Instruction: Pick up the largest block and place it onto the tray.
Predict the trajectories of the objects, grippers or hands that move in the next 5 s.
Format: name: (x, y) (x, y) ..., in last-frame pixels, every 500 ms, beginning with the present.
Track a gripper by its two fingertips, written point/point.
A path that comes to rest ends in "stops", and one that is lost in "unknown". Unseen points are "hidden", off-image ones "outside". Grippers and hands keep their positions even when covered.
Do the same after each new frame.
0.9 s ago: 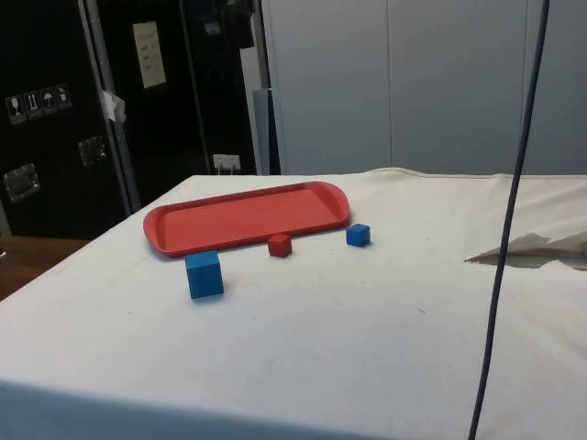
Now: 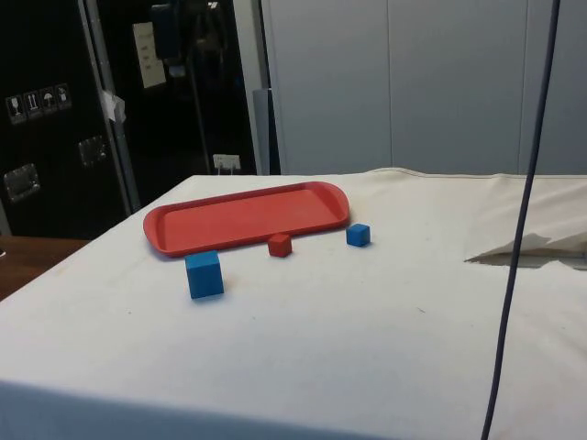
large blue block: (204, 274) (204, 274) (204, 274) (204, 274) (204, 274) (204, 274) (204, 274) (204, 274) (200, 268) (191, 240) (187, 208)
black robot gripper: (178, 77)/(213, 80) (177, 119)/(206, 113) (177, 162)/(199, 147) (176, 204)/(193, 181) (185, 235)/(196, 206) (187, 260)/(195, 230) (199, 276)/(205, 246) (203, 287)/(205, 259) (198, 280)/(201, 258) (190, 252)/(193, 233) (186, 219)/(189, 202)

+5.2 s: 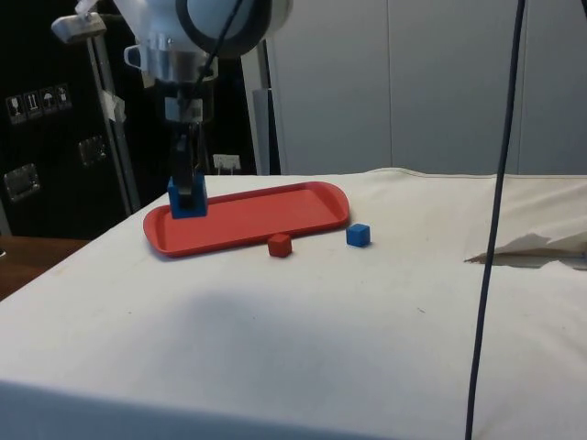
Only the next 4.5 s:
large blue block: (187, 195) (204, 185) (220, 182) (233, 183) (239, 191) (244, 201) (246, 209) stops
black robot gripper: (185, 206)/(189, 190) (203, 194)/(205, 180) (219, 190)/(221, 177) (231, 192)/(234, 179) (238, 200)/(241, 187) (241, 205)/(245, 191) (238, 199)/(246, 184) (233, 181)/(242, 168) (228, 164)/(238, 152) (224, 150)/(234, 140)

